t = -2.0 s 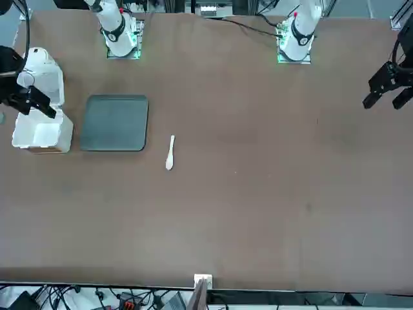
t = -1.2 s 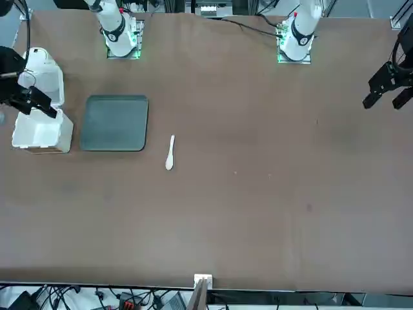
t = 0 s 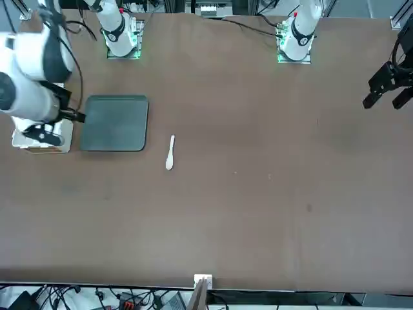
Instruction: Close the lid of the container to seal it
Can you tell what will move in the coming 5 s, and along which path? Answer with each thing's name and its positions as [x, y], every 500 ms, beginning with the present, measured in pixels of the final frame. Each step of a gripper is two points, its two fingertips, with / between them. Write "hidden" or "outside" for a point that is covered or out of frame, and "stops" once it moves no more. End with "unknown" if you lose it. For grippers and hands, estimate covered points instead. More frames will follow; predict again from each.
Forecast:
translucent white container lid: [38, 87] [38, 87] [38, 87] [38, 87] [38, 87] [37, 86] [35, 87] [31, 92] [26, 97] [27, 124] [30, 125]
left gripper: [85, 119]/[65, 116] [99, 116]/[94, 101] [98, 112]/[103, 99] [85, 105]/[89, 95] [68, 100]/[72, 91] [61, 97]/[65, 88] [60, 97]/[63, 88] [55, 98]/[58, 89] [50, 99]/[52, 90] [43, 108]/[43, 98] [43, 112]/[35, 105]

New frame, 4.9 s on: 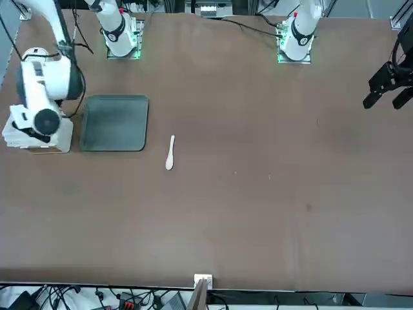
left gripper: [45, 115]/[39, 107] [36, 105]/[25, 102] [17, 109]/[10, 108] [26, 125]/[19, 125] [28, 132]/[21, 132] [30, 135]/[23, 136] [31, 138]/[25, 139] [32, 141]/[25, 142] [33, 143]/[26, 145] [33, 145]/[27, 147] [21, 139]/[14, 140]

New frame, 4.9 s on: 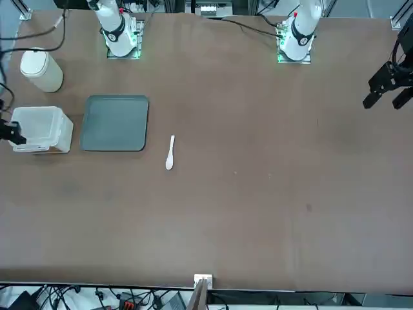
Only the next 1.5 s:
left gripper: [25, 142]/[18, 143] [8, 130]/[1, 132] [12, 114]/[3, 116] [32, 105]/[10, 104]

